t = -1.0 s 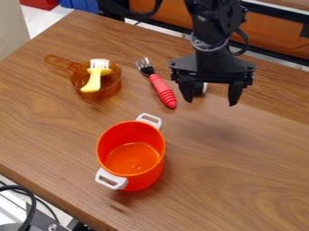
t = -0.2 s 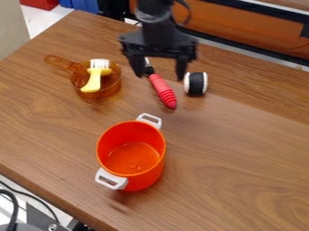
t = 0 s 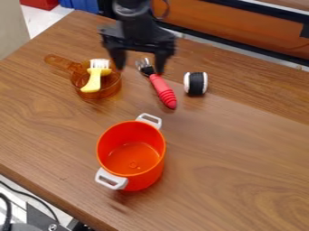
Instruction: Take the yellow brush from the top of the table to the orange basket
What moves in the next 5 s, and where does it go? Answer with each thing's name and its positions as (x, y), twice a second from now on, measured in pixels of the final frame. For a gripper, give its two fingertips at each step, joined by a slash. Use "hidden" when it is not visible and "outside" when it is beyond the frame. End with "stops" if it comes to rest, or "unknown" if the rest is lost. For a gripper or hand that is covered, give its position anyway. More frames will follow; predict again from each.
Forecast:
yellow brush with white bristles: (97, 75) (97, 75) (97, 75) (97, 75) (97, 75) (96, 74) (95, 71) (94, 65) (92, 58) (99, 104) (109, 135)
black robot gripper: (120, 69)/(159, 74) (72, 60)/(108, 65) (68, 62)/(101, 67) (69, 71)/(103, 74) (74, 76)/(103, 79) (80, 79)/(102, 84) (82, 79)/(101, 84) (80, 74)/(101, 79) (78, 68)/(100, 73) (83, 111)/(105, 122) (93, 140)/(113, 154)

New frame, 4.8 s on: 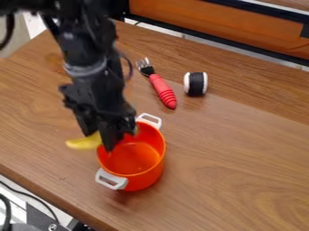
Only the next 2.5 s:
yellow brush with white bristles: (105, 130) (115, 142) (122, 152) (123, 155) stops
black robot gripper: (88, 136)/(109, 150) (100, 147)/(120, 160) (105, 152)/(131, 166) (97, 131)/(132, 144) (86, 107)/(124, 116) (77, 95)/(113, 102)

